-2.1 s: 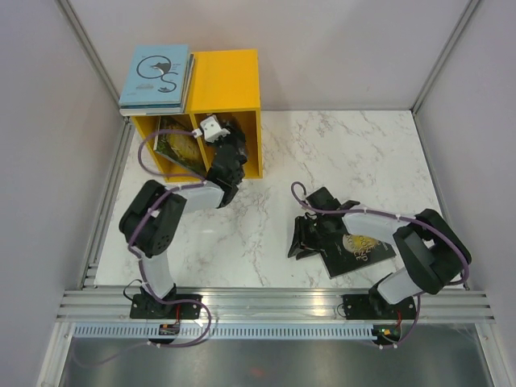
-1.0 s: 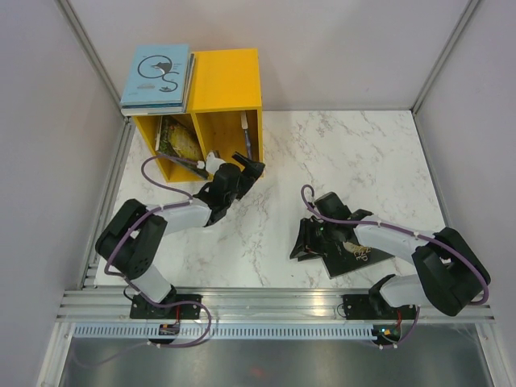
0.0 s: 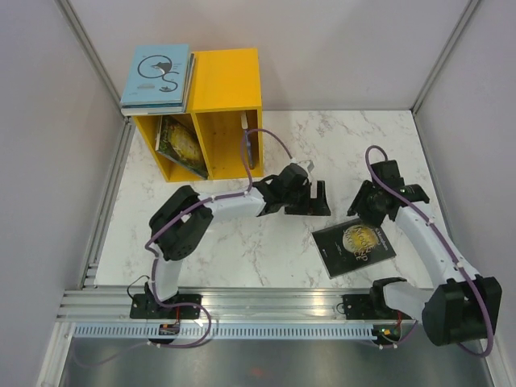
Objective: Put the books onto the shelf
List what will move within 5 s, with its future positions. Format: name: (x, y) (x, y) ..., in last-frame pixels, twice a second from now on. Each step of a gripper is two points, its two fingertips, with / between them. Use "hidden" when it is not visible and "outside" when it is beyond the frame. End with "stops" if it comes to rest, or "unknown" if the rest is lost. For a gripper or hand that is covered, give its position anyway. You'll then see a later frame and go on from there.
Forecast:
black book with gold moon: (354, 246) (354, 246) (349, 247) (344, 249) (343, 249) (339, 249) (330, 246) (316, 241) (265, 222) (229, 196) (227, 162)
robot's left gripper: (306, 212)/(329, 213) (315, 228)/(336, 231) (287, 241)/(310, 244) (263, 243)/(287, 245) (292, 239)/(314, 240) (309, 242)/(328, 241) (314, 252)/(331, 246) (314, 243)/(318, 242) (272, 232)/(276, 231) (219, 199)/(223, 198) (222, 161)/(227, 160)
robot's right gripper: (348, 214)/(361, 222) (389, 220)/(399, 230) (356, 207)/(363, 215) (325, 178)/(333, 186) (359, 224)/(377, 242) (350, 226)/(364, 245) (342, 229)/(347, 237) (334, 230)/(341, 239) (328, 201)/(344, 219) (327, 210)/(343, 228) (325, 214)/(342, 232)

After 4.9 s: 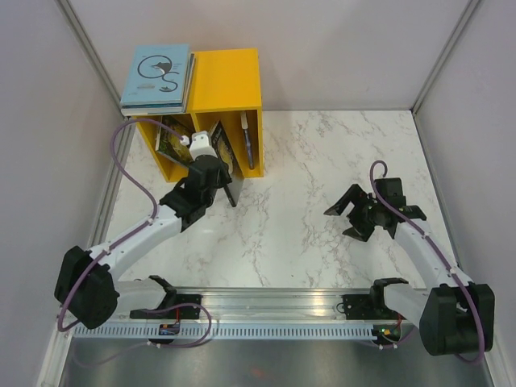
black book with gold moon: (227, 163) (231, 152) (236, 142) (234, 141) stops
robot's left gripper: (221, 165)/(226, 164) (230, 148)/(235, 147) (235, 140)/(239, 139) (232, 141)/(244, 136) (225, 154)/(245, 145) (209, 170)/(233, 159) (188, 202)/(214, 191) (166, 207)/(192, 197) (154, 209)/(183, 202) (161, 213)/(189, 208) (153, 206)/(179, 198)
robot's right gripper: (326, 213)/(342, 231) (324, 221)/(342, 238) (318, 220)/(335, 237) (314, 215)/(329, 232) (314, 216)/(329, 232) (317, 220)/(334, 236) (263, 205)/(280, 209) (261, 242)/(279, 233) (288, 233)/(310, 228) (278, 231)/(304, 220) (268, 225)/(294, 209)

